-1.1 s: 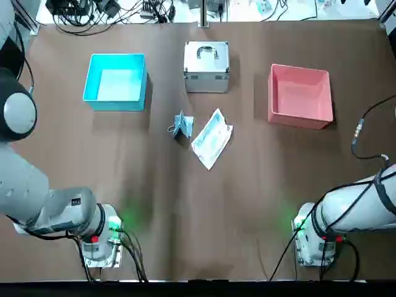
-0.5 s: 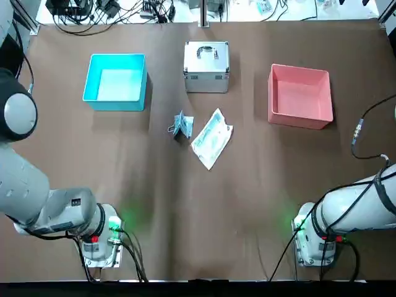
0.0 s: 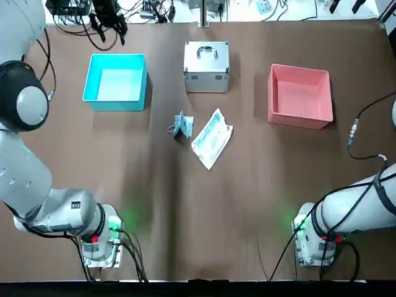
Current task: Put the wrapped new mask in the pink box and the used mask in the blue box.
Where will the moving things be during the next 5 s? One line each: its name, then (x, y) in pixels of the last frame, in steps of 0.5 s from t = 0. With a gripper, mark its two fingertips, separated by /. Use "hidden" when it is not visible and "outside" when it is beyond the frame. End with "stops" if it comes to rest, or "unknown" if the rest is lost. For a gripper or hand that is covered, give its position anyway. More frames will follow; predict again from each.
crumpled blue face mask: (183, 125) (183, 125) (183, 125) (183, 125) (183, 125) (179, 121) (156, 101) (134, 80) (120, 74) (121, 89) (122, 90)
left gripper: (104, 41)/(123, 44) (129, 73)/(147, 75) (155, 104)/(173, 105) (174, 125)/(188, 123) (178, 128)/(186, 127) (176, 123)/(179, 123) (152, 101)/(155, 101) (128, 80)/(131, 79) (114, 73)/(117, 73) (115, 87)/(118, 87) (107, 78)/(120, 79)
right gripper: (332, 12)/(355, 13) (315, 31)/(336, 32) (286, 53)/(304, 55) (258, 73)/(273, 76) (245, 92)/(257, 94) (234, 102)/(245, 105) (229, 106)/(241, 109) (224, 110)/(237, 113) (220, 116)/(232, 119) (218, 123)/(228, 126) (218, 127)/(225, 130)

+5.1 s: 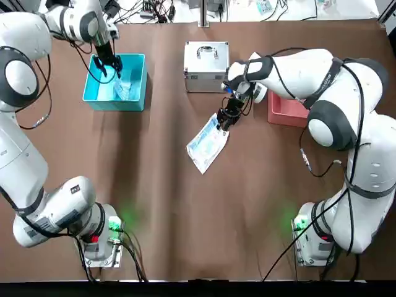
mask in white wrapper: (207, 144) (207, 144) (211, 146) (227, 132) (256, 101) (279, 80) (298, 82) (297, 88) (294, 94) (293, 100) (293, 100)
left gripper: (106, 77)/(120, 78) (86, 41)/(106, 46) (69, 25)/(88, 27) (65, 19)/(84, 21) (66, 20)/(86, 21) (70, 17)/(89, 18) (77, 18)/(99, 19) (82, 20)/(104, 20) (85, 20)/(107, 20) (85, 20)/(107, 20) (83, 15)/(106, 15)
right gripper: (218, 128)/(225, 131) (220, 130)/(223, 131) (225, 131)/(227, 132) (235, 110)/(238, 111) (267, 77)/(269, 78) (293, 59)/(296, 60) (313, 62)/(315, 64) (312, 71)/(315, 74) (311, 72)/(317, 79) (315, 52)/(330, 67) (324, 38)/(340, 49)

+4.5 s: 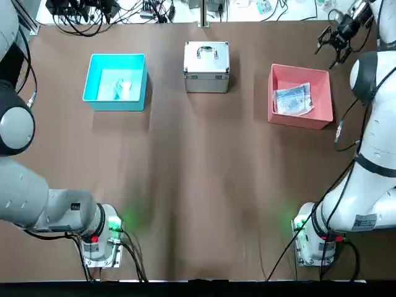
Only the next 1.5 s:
left gripper: (85, 20)/(107, 20) (83, 16)/(106, 16) (82, 11)/(104, 11) (81, 7)/(103, 7)
right gripper: (315, 53)/(330, 68) (323, 39)/(340, 50) (331, 25)/(350, 33) (338, 14)/(358, 19)

